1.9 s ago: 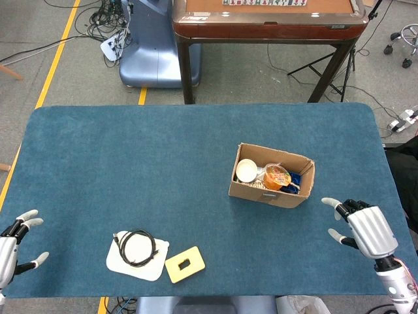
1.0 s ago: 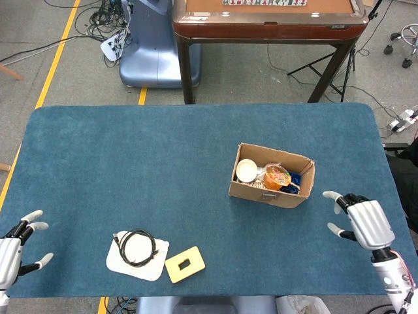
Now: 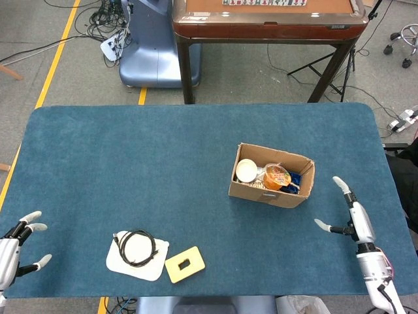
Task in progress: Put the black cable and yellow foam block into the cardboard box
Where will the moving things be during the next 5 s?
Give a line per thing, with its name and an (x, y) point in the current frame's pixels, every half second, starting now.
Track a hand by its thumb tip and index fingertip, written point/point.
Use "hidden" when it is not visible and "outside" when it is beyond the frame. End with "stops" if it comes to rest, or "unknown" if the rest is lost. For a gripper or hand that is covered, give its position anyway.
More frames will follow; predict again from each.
cardboard box: (272, 176) (272, 176) (252, 175) (225, 173) (193, 175) (166, 180) (150, 182) stops
left robot hand: (51, 256)/(46, 227) (50, 257)/(46, 230) (49, 258)/(44, 232) (46, 258)/(41, 233) (42, 257)/(36, 234) (39, 258)/(33, 234) (37, 258)/(32, 235) (50, 257)/(46, 234) (75, 259)/(75, 236) (100, 262)/(103, 240) (113, 269)/(117, 247)
right robot hand: (315, 220)/(334, 177) (301, 217)/(317, 177) (278, 214)/(293, 172) (256, 211)/(266, 168) (228, 210)/(233, 166) (205, 217)/(206, 174) (193, 220)/(191, 176) (224, 211)/(221, 164) (279, 219)/(278, 168) (318, 229)/(324, 175) (323, 234)/(329, 181)

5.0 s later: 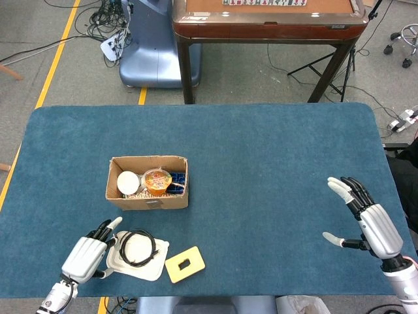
left robot hand: (113, 269)/(117, 247) (117, 271)/(121, 251) (118, 271)/(121, 254) (121, 271)/(121, 256) (122, 270)/(122, 258) (124, 269)/(125, 258) (127, 268)/(128, 258) (129, 267)/(130, 258) stops

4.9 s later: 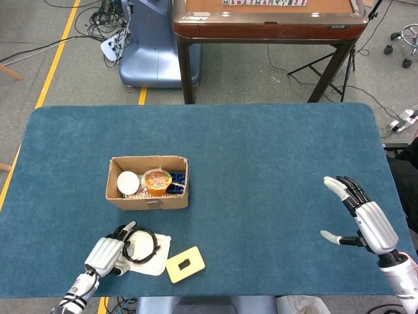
coiled black cable: (140, 245) (139, 243) (139, 241) (140, 238) (137, 235) (124, 234) (109, 225) (113, 207) (131, 199) (150, 192) (158, 192)
left robot hand: (129, 266)/(129, 257) (129, 263)/(128, 256) (129, 260)/(128, 254) (129, 257)/(128, 252) (126, 254)/(124, 249) (113, 253)/(112, 248) (98, 245)/(97, 240) (101, 227)/(100, 222) (120, 218)/(118, 212) (138, 209)/(137, 203) (144, 200)/(146, 194)
right robot hand: (321, 232)/(324, 179) (321, 232)/(325, 179) (321, 232)/(325, 179) (321, 232)/(325, 180) (321, 233)/(324, 181) (321, 233)/(324, 182) (321, 233)/(323, 183) (322, 232)/(324, 182) (324, 231)/(327, 181) (326, 231)/(330, 181) (330, 228)/(337, 177)

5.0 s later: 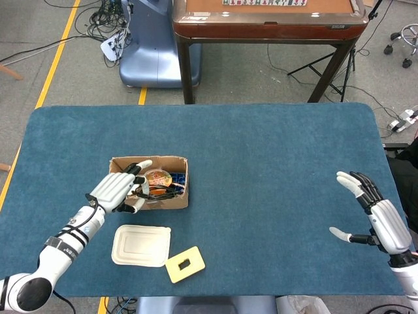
left robot hand: (144, 200)/(146, 194) (137, 199)/(145, 175) (126, 203)/(127, 183) (119, 209)/(113, 193) (124, 223)/(125, 209) (131, 218)/(137, 185) (140, 209)/(147, 162) (145, 203)/(152, 156) (144, 194)/(147, 147) (145, 199)/(149, 152) (149, 203)/(156, 156)
right robot hand: (330, 228)/(337, 177) (330, 227)/(338, 177) (330, 227)/(338, 177) (330, 228)/(337, 176) (331, 227)/(339, 176) (332, 227)/(340, 175) (336, 227)/(345, 174) (342, 225)/(354, 170) (351, 222)/(366, 168) (353, 223)/(369, 168) (355, 223)/(372, 168)

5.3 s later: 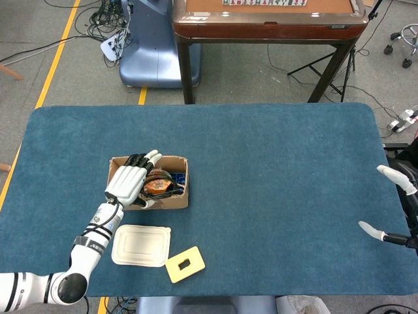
left robot hand: (154, 201)/(161, 155) (155, 196)/(159, 148) (138, 214)/(144, 164) (121, 244)/(135, 200) (124, 270)/(146, 235) (134, 283)/(159, 254) (143, 284)/(170, 261) (151, 283)/(179, 266) (157, 280)/(181, 267) (159, 278)/(182, 266) (158, 277)/(179, 265)
right robot hand: (359, 222)/(377, 167) (363, 222)/(383, 167) (359, 222)/(376, 167) (354, 220)/(371, 166) (355, 219)/(372, 165) (358, 219)/(376, 165) (362, 219)/(383, 165) (368, 218)/(390, 164) (371, 218)/(393, 164) stops

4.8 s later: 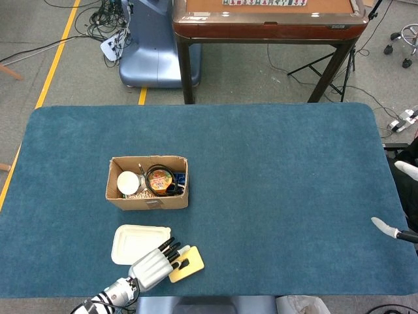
white lidded food container: (141, 246) (139, 245) (137, 244) (132, 240) (120, 233) (109, 224) (106, 220) stops
yellow foam block: (184, 264) (181, 264) (176, 265) (166, 266) (146, 263) (122, 254) (110, 253) stops
left robot hand: (159, 277)/(180, 265) (157, 277)/(176, 266) (153, 278)/(171, 266) (145, 278)/(163, 266) (128, 274)/(145, 262) (109, 269)/(123, 252) (95, 268)/(107, 248) (99, 268)/(119, 233) (99, 270)/(120, 232) (101, 271)/(121, 234) (103, 269)/(120, 236)
right robot hand: (372, 218)/(395, 164) (372, 218)/(394, 164) (371, 218)/(394, 164) (370, 218)/(393, 164) (368, 218)/(391, 164) (366, 218)/(388, 164) (364, 218)/(385, 164) stops

